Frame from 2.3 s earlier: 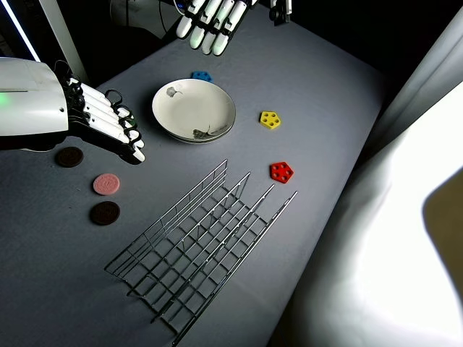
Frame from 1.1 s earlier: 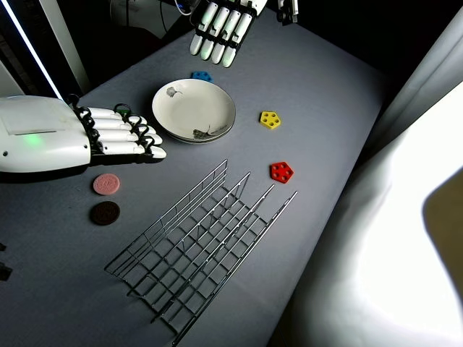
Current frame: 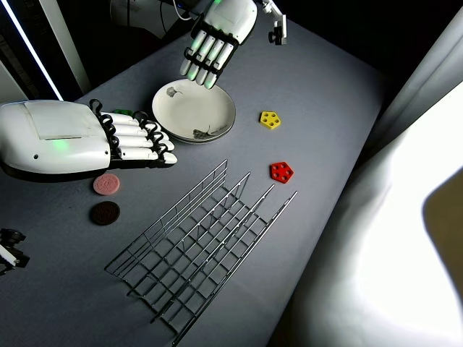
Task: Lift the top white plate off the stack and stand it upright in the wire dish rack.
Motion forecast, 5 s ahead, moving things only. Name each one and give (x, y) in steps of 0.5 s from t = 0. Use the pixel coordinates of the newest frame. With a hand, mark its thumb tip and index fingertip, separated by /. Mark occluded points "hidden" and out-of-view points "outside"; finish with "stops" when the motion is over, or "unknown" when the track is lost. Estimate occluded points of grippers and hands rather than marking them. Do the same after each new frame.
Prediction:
white plate with leaf prints on its rim: (194, 109) (195, 110) (196, 111) (199, 114) (204, 113) (206, 112) (203, 111) (205, 110) (198, 110) stops
left robot hand: (98, 153)/(160, 128) (107, 156)/(165, 132) (116, 159)/(170, 135) (120, 154)/(171, 130) (114, 141)/(164, 113) (111, 138)/(161, 110) (111, 138)/(161, 110) (110, 138)/(160, 109) stops
right robot hand: (188, 48)/(183, 73) (190, 59)/(184, 84) (191, 71)/(185, 95) (196, 74)/(191, 106) (200, 68)/(195, 106) (203, 65)/(199, 104) (204, 65)/(206, 107) (211, 64)/(216, 106) (204, 51)/(206, 89) (208, 49)/(208, 86) (210, 47)/(209, 85)

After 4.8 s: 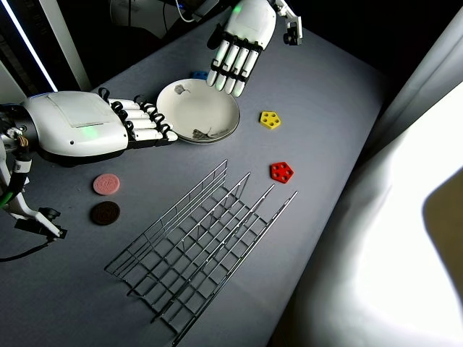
white plate with leaf prints on its rim: (198, 110) (198, 110) (198, 110) (198, 110) (198, 110) (198, 111) (193, 113) (187, 116) (183, 118) stops
left robot hand: (108, 138)/(156, 110) (107, 138)/(156, 110) (108, 139)/(157, 111) (108, 140)/(158, 113) (108, 140)/(157, 112) (107, 140)/(155, 113) (109, 139)/(157, 111) (111, 138)/(160, 109) (117, 137)/(164, 107) (133, 138)/(175, 108) (149, 139)/(185, 110)
right robot hand: (211, 48)/(210, 85) (209, 47)/(207, 85) (208, 50)/(204, 90) (205, 52)/(200, 91) (203, 54)/(198, 93) (202, 56)/(196, 94) (195, 59)/(189, 98) (186, 64)/(180, 103) (180, 68)/(173, 107) (178, 71)/(172, 109) (179, 72)/(172, 110)

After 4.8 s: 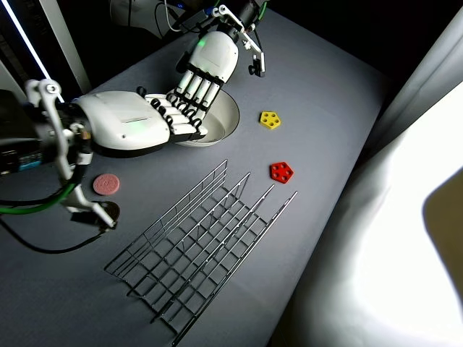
white plate with leaf prints on its rim: (181, 120) (180, 120) (179, 120) (178, 121) (176, 120) (176, 118) (187, 120) (203, 126) (219, 131) (240, 132) (270, 130)
left robot hand: (145, 139)/(184, 108) (155, 140)/(188, 113) (157, 137)/(182, 111) (158, 137)/(179, 114) (160, 134)/(176, 108) (161, 131)/(176, 103) (174, 135)/(192, 104) (188, 136)/(207, 105) (202, 133)/(222, 105) (220, 128)/(242, 102) (245, 122)/(271, 94)
right robot hand: (179, 72)/(172, 110) (179, 72)/(172, 110) (179, 72)/(172, 110) (178, 72)/(172, 110) (179, 72)/(173, 109) (181, 71)/(176, 109) (197, 68)/(201, 108) (210, 64)/(220, 103) (217, 58)/(233, 98) (218, 56)/(238, 97) (218, 55)/(238, 97)

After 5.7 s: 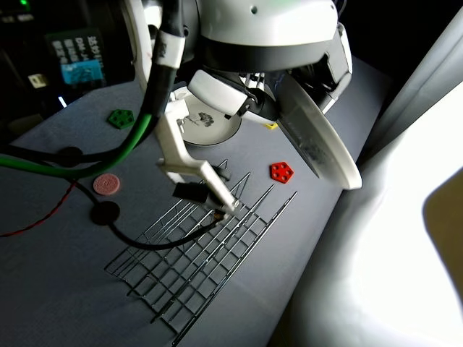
white plate with leaf prints on its rim: (313, 127) (306, 158) (317, 145) (295, 143) (241, 170) (216, 171) (204, 189) (203, 197) (206, 203) (202, 187) (193, 181)
left robot hand: (279, 114)/(311, 83) (277, 140)/(310, 108) (282, 125)/(319, 92) (256, 115)/(300, 89) (210, 141)/(260, 116) (185, 145)/(232, 120) (177, 161)/(221, 140) (176, 173)/(223, 150) (181, 180)/(228, 155) (177, 162)/(225, 139) (170, 156)/(217, 135)

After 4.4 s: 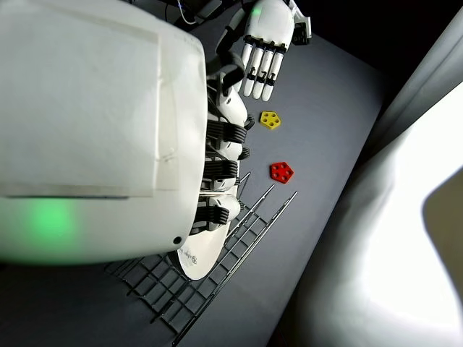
white plate with leaf prints on its rim: (205, 189) (192, 177) (196, 196) (200, 214) (204, 233) (207, 244) (208, 245) (207, 251) (204, 260) (203, 263) (201, 265)
left robot hand: (179, 165)/(228, 141) (168, 152)/(216, 130) (177, 171)/(224, 155) (186, 190)/(233, 181) (195, 210)/(242, 206) (199, 226)/(245, 220) (201, 226)/(246, 221) (200, 232)/(244, 228) (197, 240)/(239, 238) (196, 239)/(237, 240) (192, 238)/(232, 242)

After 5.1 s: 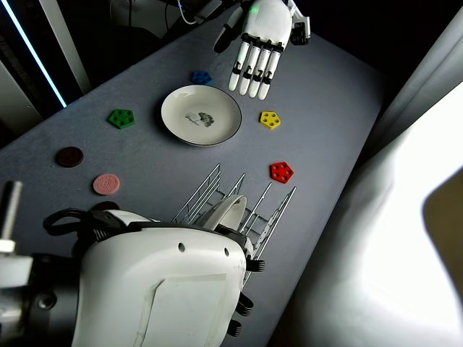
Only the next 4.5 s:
left robot hand: (191, 239)/(231, 243) (181, 233)/(221, 247) (178, 219)/(229, 247) (184, 209)/(237, 234) (184, 199)/(249, 221) (179, 186)/(254, 185) (171, 191)/(250, 145) (156, 189)/(229, 132) (133, 193)/(203, 142) (122, 188)/(190, 145)
right robot hand: (217, 51)/(231, 90) (216, 51)/(231, 88) (216, 50)/(231, 87) (214, 49)/(227, 86) (207, 49)/(218, 86) (204, 47)/(215, 82) (203, 44)/(214, 81) (198, 43)/(208, 80) (197, 43)/(211, 80) (192, 40)/(205, 77)

